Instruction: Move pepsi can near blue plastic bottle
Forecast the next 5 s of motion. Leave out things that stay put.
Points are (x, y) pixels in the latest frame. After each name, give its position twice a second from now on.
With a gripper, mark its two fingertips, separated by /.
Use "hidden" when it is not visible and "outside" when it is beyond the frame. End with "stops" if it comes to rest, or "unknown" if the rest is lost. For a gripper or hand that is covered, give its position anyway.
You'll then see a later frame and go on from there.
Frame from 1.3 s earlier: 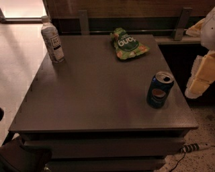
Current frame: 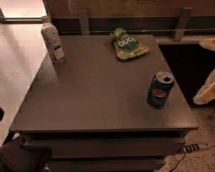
blue Pepsi can: (160, 90) (160, 90) (160, 90) (160, 90) (160, 90) (159, 91) (159, 91) (158, 91) (155, 82) (129, 58) (103, 42)
robot gripper: (196, 100)/(201, 43) (185, 101)/(196, 49) (175, 101)/(192, 55) (163, 101)/(182, 58) (152, 105)/(175, 64) (146, 94)/(161, 69) (145, 89)/(155, 73) (144, 89)/(153, 73) (140, 81)/(149, 64) (112, 56)/(124, 38) (85, 38)/(98, 21)

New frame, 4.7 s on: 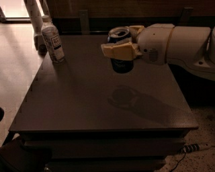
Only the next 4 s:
blue Pepsi can: (121, 50) (97, 42) (90, 46) (88, 49) (82, 50) (74, 53) (71, 53) stops
robot gripper: (102, 48)/(116, 30) (79, 38)/(92, 22) (74, 43)/(85, 28) (74, 47)/(84, 33) (69, 48)/(78, 35) (62, 51)/(71, 39) (60, 51)/(68, 40) stops

